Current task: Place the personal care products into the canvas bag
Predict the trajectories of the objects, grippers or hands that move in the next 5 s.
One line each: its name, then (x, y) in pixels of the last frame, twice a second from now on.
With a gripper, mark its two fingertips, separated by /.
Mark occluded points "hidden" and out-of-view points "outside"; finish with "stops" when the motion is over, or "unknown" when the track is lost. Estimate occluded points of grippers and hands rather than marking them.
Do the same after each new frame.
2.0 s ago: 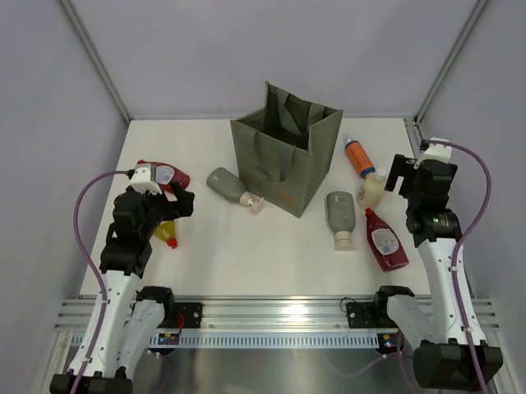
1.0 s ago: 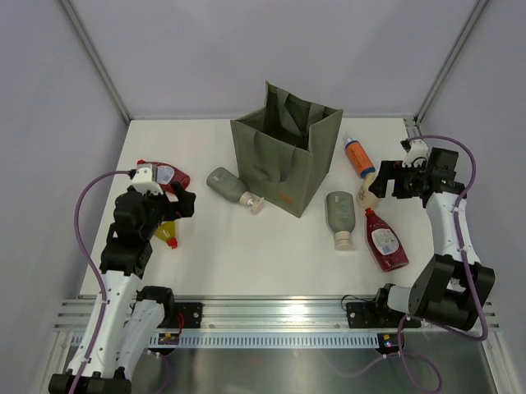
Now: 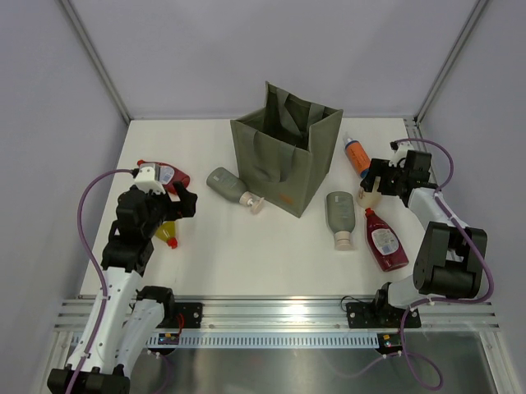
cream pump bottle: (372, 190) (373, 190) (374, 191) (376, 182) (343, 146) (298, 104) (292, 128) (289, 136) hidden hidden hidden
robot's left gripper: (167, 197)/(195, 194) (167, 196)/(195, 194) (167, 196)/(195, 195) (167, 196)/(195, 195) (167, 196)/(195, 195) (169, 197)/(196, 196) (169, 197)/(197, 196) (172, 199)/(199, 197) (191, 207)/(211, 194) (217, 207)/(231, 184) (223, 196)/(237, 175)
robot's right gripper: (362, 184)/(385, 186) (364, 185)/(387, 185) (366, 185)/(388, 184) (369, 175)/(392, 173) (377, 117)/(403, 114) (295, 77)/(316, 68) (281, 126)/(299, 115) (277, 132)/(294, 116) (279, 128)/(297, 112) (330, 161)/(349, 138) (326, 189)/(339, 172)

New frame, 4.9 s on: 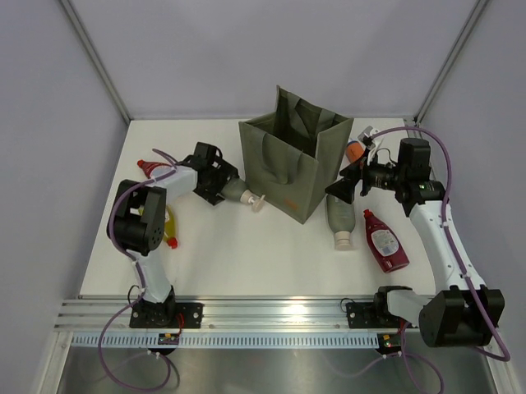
grey-green pump bottle: (233, 189) (237, 184) (238, 207) (300, 232) (314, 237) (313, 239) (307, 240) (291, 204) (281, 147) (299, 130) (307, 134)
robot's left gripper: (223, 198)/(236, 176) (226, 188)/(237, 173) (227, 204)/(242, 195) (246, 212)/(246, 211) (222, 198)/(234, 198) (197, 191)/(222, 196) (193, 192)/(219, 198) (191, 193)/(217, 197) (188, 195)/(215, 198) stops
robot's right gripper: (326, 189)/(340, 172) (330, 189)/(342, 172) (326, 209)/(331, 187) (296, 248)/(292, 220) (302, 248)/(310, 221) (305, 251)/(315, 227) (303, 264)/(306, 240) (288, 240)/(291, 215) (264, 118)/(278, 90) (287, 114)/(307, 102) (300, 134)/(323, 127)

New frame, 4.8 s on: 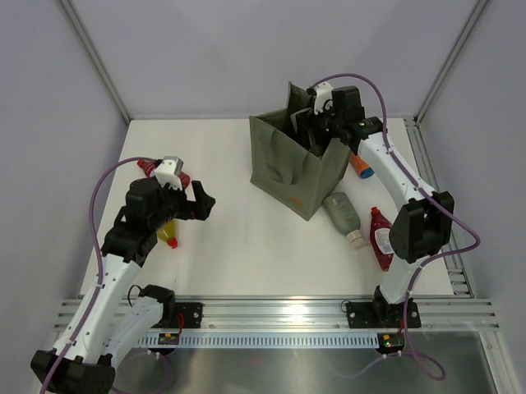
red dish soap bottle: (165, 176) (165, 176) (165, 176) (165, 176) (165, 176) (164, 176) (166, 175) (198, 184) (227, 203) (235, 202) (255, 218)
robot's left gripper: (187, 195)/(214, 199) (189, 198)/(216, 200) (183, 196)/(211, 194) (167, 194)/(186, 175) (156, 180)/(171, 160) (155, 186)/(171, 167) (161, 173)/(165, 169) (195, 179)/(200, 176) (222, 200)/(226, 198) (228, 195)/(231, 195) (230, 197)/(231, 198)
robot's right gripper: (297, 141)/(318, 131) (288, 138)/(311, 130) (290, 168)/(308, 155) (289, 145)/(309, 129) (311, 168)/(328, 140) (309, 197)/(320, 173) (311, 197)/(320, 173) (310, 206)/(314, 180) (279, 255)/(278, 232) (236, 204)/(248, 191) (225, 192)/(237, 178)

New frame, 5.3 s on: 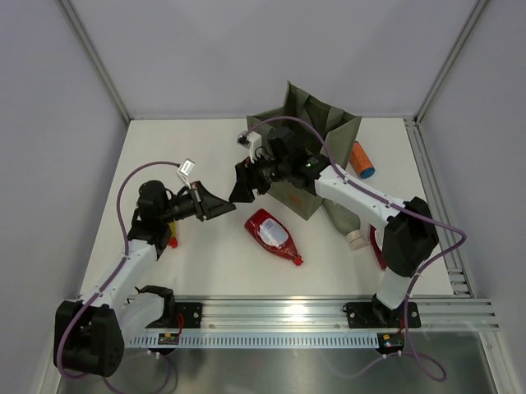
red dish soap bottle: (272, 235) (287, 240) (293, 240) (290, 239) (290, 242) (288, 223) (294, 139) (312, 110) (311, 138) hidden hidden
robot's left gripper: (235, 205)/(235, 205) (202, 192)/(218, 194) (186, 200)/(211, 200) (185, 200)/(211, 200) (188, 201)/(213, 202) (193, 204)/(216, 205) (193, 204)/(217, 204) (182, 206)/(207, 201) (153, 225)/(177, 206) (147, 224)/(171, 211) (152, 219)/(158, 217)
robot's right gripper: (230, 200)/(241, 189) (263, 234)/(268, 211) (284, 252)/(291, 225) (278, 243)/(280, 229) (283, 258)/(284, 249) (279, 242)/(279, 232) (299, 109)/(305, 98) (298, 106)/(307, 102) (300, 136)/(320, 126) (303, 130)/(324, 115) (304, 156)/(320, 135)

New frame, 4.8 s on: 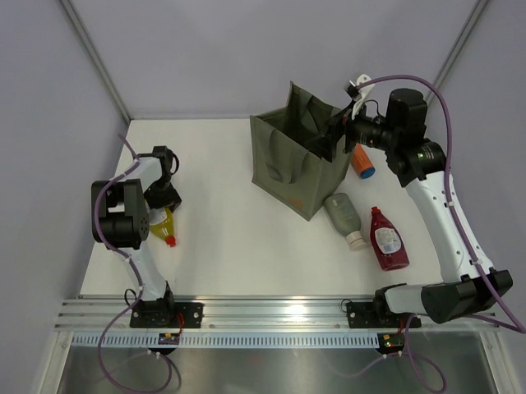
yellow dish soap bottle: (159, 218) (179, 212) (217, 210) (229, 196) (245, 160) (287, 117) (296, 126) (315, 151) stops
robot's left gripper: (146, 222)/(169, 214) (162, 218)/(168, 215) (220, 214)/(224, 210) (227, 197)/(229, 195) (233, 166)/(235, 165) (287, 101)/(288, 99) (291, 103)/(293, 100) (285, 98)/(291, 95) (198, 144)/(224, 153) (187, 193)/(214, 201) (186, 195)/(213, 203)
robot's right gripper: (306, 143)/(324, 122) (303, 172)/(313, 149) (261, 227)/(267, 208) (241, 217)/(257, 205) (252, 162)/(261, 141) (299, 154)/(309, 136) (335, 134)/(350, 122) (342, 157)/(363, 143) (352, 207)/(373, 196) (337, 224)/(358, 213) (336, 224)/(358, 216)

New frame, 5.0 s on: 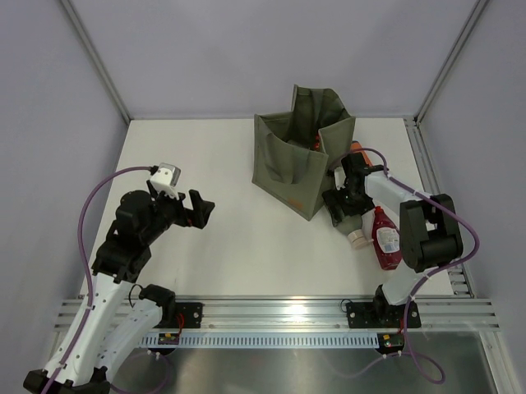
grey-green bottle with beige cap: (347, 219) (361, 217) (347, 220) (339, 216) (338, 216) (335, 217) (332, 220) (330, 231) (322, 235) (304, 205) (291, 161)
robot's left gripper: (186, 195)/(213, 203) (186, 195)/(214, 203) (192, 196)/(218, 206) (199, 199)/(223, 211) (202, 201)/(225, 213) (202, 201)/(226, 212) (202, 201)/(226, 213) (204, 202)/(227, 213) (215, 204)/(234, 216) stops
robot's right gripper: (336, 224)/(358, 216) (354, 217)/(378, 212) (363, 218)/(364, 217) (352, 222)/(368, 205) (337, 235)/(333, 207) (323, 236)/(317, 212) (318, 233)/(315, 221) (309, 238)/(308, 224) (305, 231)/(305, 218) (297, 206)/(297, 193) (283, 115)/(286, 101)

